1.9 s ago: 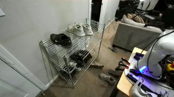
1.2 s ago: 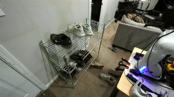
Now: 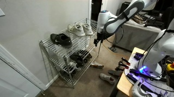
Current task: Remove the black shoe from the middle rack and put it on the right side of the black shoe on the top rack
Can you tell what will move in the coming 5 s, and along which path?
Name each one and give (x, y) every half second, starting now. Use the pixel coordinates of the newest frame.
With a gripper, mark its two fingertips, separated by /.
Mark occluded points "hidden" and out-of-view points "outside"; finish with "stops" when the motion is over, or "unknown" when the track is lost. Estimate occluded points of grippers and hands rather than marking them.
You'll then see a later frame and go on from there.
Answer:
gripper: (102, 43)/(96, 46) (100, 46)/(95, 50) (100, 46)/(95, 50) (98, 54)/(93, 58) (94, 63)/(88, 66) (88, 60)/(81, 61) (87, 58)/(80, 58) (88, 59)/(81, 60) (87, 64)/(82, 65) (86, 66)/(84, 67) (86, 66)/(85, 67)

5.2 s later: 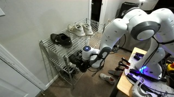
black sneaker: (78, 63) (85, 62) (92, 61) (99, 60) (104, 57) (98, 50) (89, 43) (80, 36) (76, 35) (74, 36) (72, 36)
gripper: (86, 65)/(85, 66) (90, 62)/(89, 63) (97, 59)/(97, 59) (107, 57)/(107, 58) (114, 53)/(113, 54) (109, 48)/(108, 48) (101, 40)/(100, 41) (89, 36)/(88, 37) (84, 33)/(83, 33) (79, 32)/(78, 32) (78, 35)/(77, 35)

